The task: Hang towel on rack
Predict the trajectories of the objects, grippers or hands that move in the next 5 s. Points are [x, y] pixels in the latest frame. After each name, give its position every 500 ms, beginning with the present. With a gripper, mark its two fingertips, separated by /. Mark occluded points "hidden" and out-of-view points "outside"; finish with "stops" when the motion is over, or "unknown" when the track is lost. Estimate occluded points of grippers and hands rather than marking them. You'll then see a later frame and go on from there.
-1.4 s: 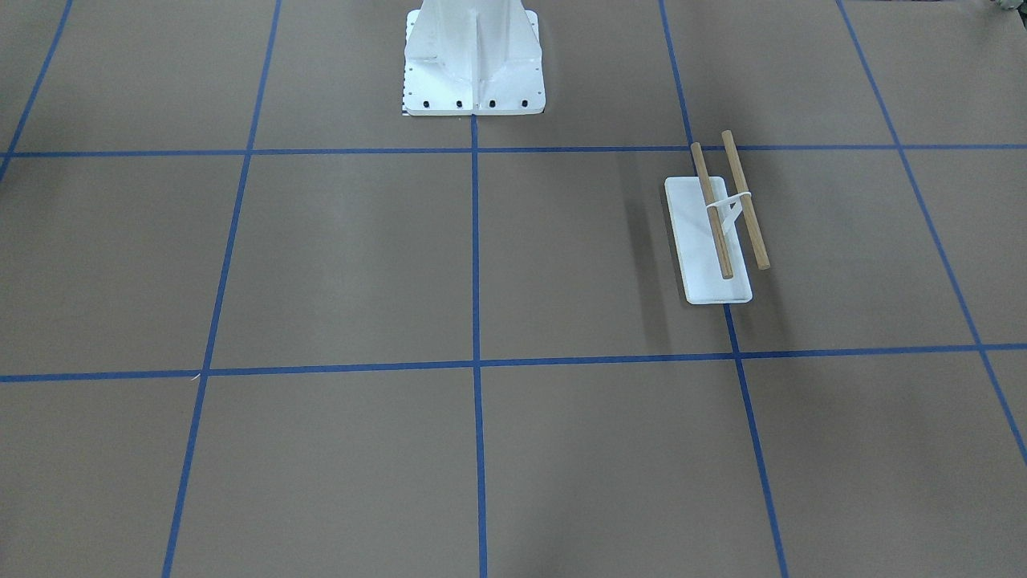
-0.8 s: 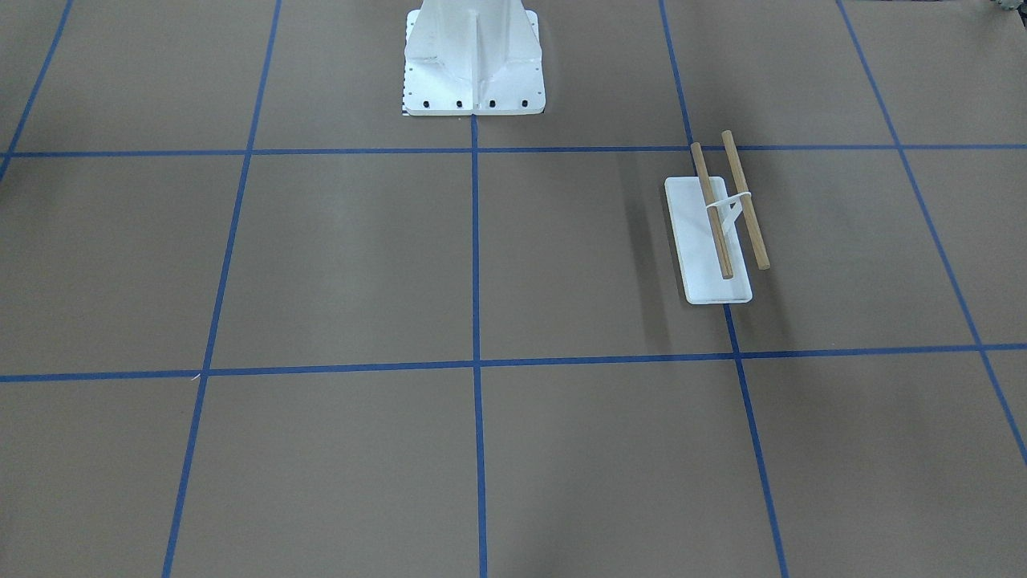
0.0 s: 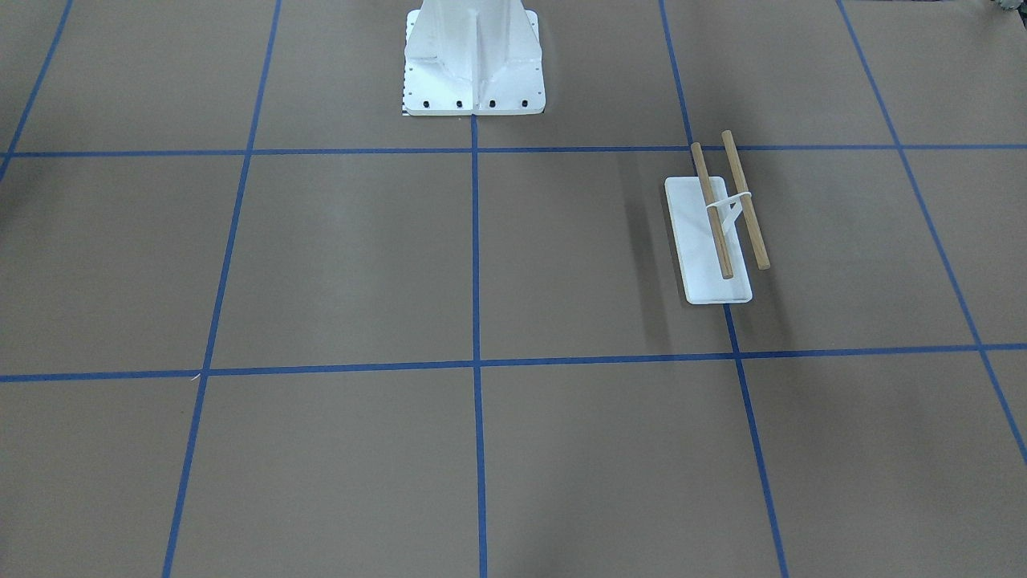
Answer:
blue and grey towel: hidden hidden [48, 374] [160, 362] [303, 346] [389, 311] [464, 273] [524, 244] [547, 236] stops
robot's left gripper: outside outside outside outside [932, 247]/[903, 246] [761, 248]/[734, 257] [688, 242]/[659, 254] [643, 237]/[610, 249] [610, 227]/[577, 239] [603, 233]/[575, 245] [585, 242]/[584, 243]
robot's right gripper: outside outside outside [117, 315]/[117, 315] [282, 308]/[282, 309] [415, 273]/[414, 274] [504, 214]/[503, 214] [545, 183]/[545, 183] [560, 189]/[559, 189] stops

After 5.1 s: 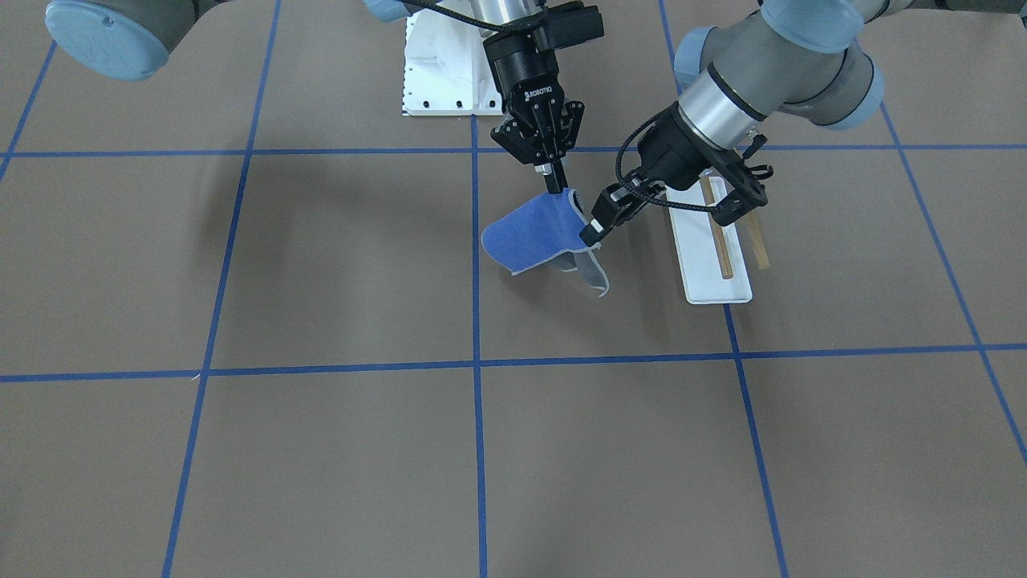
blue and grey towel: [542, 238] [538, 228] [573, 240] [620, 245] [668, 243] [712, 245] [726, 251] [729, 259] stops
robot's left gripper: [585, 242]/[584, 242] [585, 238]/[585, 238] [594, 233]/[594, 233] [629, 212]/[629, 212] [704, 205]/[703, 205] [768, 219]/[768, 219] [829, 248]/[828, 248] [853, 254]/[842, 256] [937, 248]/[885, 248] outside/[1007, 226] outside
robot's right gripper: [560, 188]/[559, 189] [562, 180]/[561, 180] [573, 147]/[536, 167] [469, 202]/[401, 242] [299, 315]/[224, 347] [133, 373]/[50, 412] [58, 382]/outside [16, 380]/outside outside outside outside

